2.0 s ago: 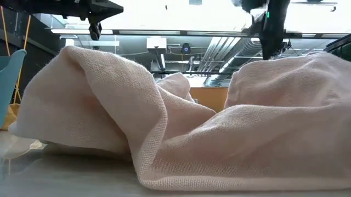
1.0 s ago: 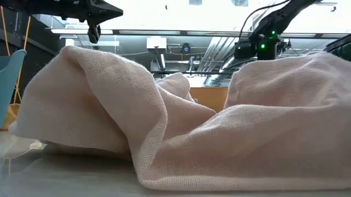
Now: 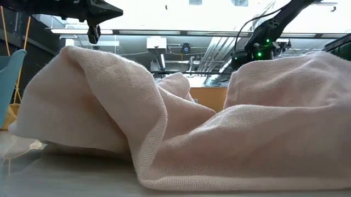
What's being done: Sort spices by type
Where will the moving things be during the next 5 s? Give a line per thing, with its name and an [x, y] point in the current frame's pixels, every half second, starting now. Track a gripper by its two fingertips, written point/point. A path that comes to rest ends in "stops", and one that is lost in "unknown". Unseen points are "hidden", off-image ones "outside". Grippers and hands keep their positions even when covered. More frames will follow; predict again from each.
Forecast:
green spice box: hidden hidden hidden [206, 45] [154, 31] [67, 9] [5, 11] [4, 42] [9, 47] [10, 48] [12, 48]
blue plastic bin: [4, 89] [4, 89] [4, 89] [4, 89] [4, 89] [4, 89] [4, 89] [7, 92] [10, 95] stops
robot's left gripper: [124, 13]/[124, 13] [124, 13]/[124, 13] [126, 10]/[126, 10] [135, 21]/[135, 21] [134, 10]/[134, 7] outside outside outside outside outside outside
robot's right gripper: [258, 110]/[278, 110] [267, 111]/[275, 110] [265, 88]/[272, 88] [230, 57]/[236, 60] [174, 20]/[179, 28] outside/[102, 13] outside/[11, 12] outside/[12, 39] [1, 34]/[18, 46] [5, 38]/[21, 48] [7, 39]/[23, 49]

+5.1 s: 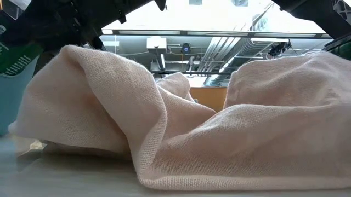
green spice box: [12, 48] [13, 48] [14, 48] [14, 48] [14, 48] [14, 48] [15, 48] [21, 46] [35, 46] [31, 42] [33, 44]
blue plastic bin: [12, 96] [13, 97] [13, 97] [13, 97] [13, 97] [14, 97] [17, 99] [20, 102] stops
robot's right gripper: [7, 39]/[23, 49] [8, 40]/[24, 50] [9, 41]/[24, 51] [9, 41]/[24, 51] [9, 41]/[24, 51] [9, 41]/[25, 51] [6, 38]/[22, 48] [24, 35]/[37, 45] [48, 37]/[59, 45] [41, 30]/[52, 39] [40, 30]/[52, 39]

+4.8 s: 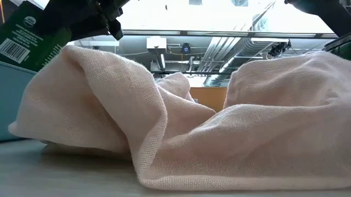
green spice box: [30, 41] [37, 49] [44, 55] hidden hidden hidden hidden hidden hidden hidden hidden
robot's right gripper: [40, 30]/[52, 39] [42, 33]/[54, 41] [55, 44]/[66, 52] [61, 49]/[74, 57] [69, 57]/[82, 63] [69, 17]/[89, 33] outside/[129, 25] outside/[277, 19] outside/[315, 64] outside/[311, 68] outside

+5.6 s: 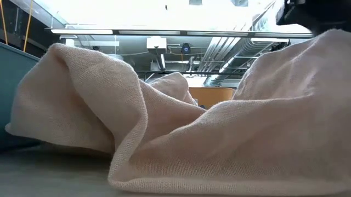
robot's right gripper: outside outside outside outside outside outside [277, 37]/[277, 37] [277, 33]/[277, 33] [319, 88]/[319, 88] [289, 103]/[289, 103] [297, 125]/[297, 125]

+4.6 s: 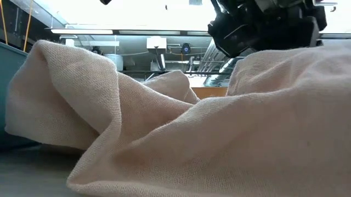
dark green spice tin: hidden hidden hidden hidden hidden hidden hidden hidden hidden [207, 39] [184, 0]
robot's left gripper: outside outside outside outside outside outside [125, 6]/[125, 6] [125, 8]/[125, 8] outside outside outside
robot's right gripper: [288, 109]/[288, 109] [287, 125]/[287, 125] [238, 122]/[238, 122] [214, 121]/[214, 121] [207, 87]/[207, 88] [196, 92]/[222, 96] [190, 119]/[225, 122] [184, 132]/[219, 135] [211, 115]/[220, 114] [210, 42]/[216, 44] outside

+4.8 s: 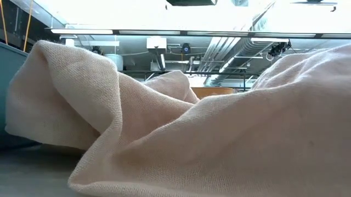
dark green spice tin: [191, 0] [172, 0] [153, 0] [122, 5] hidden hidden hidden hidden hidden hidden hidden
robot's left gripper: outside outside outside [128, 1]/outside outside outside outside outside outside [129, 22]/[128, 20] [110, 16]/[110, 16]
robot's right gripper: outside outside outside outside outside outside outside outside outside [265, 21]/[269, 27] [239, 40]/[239, 41]

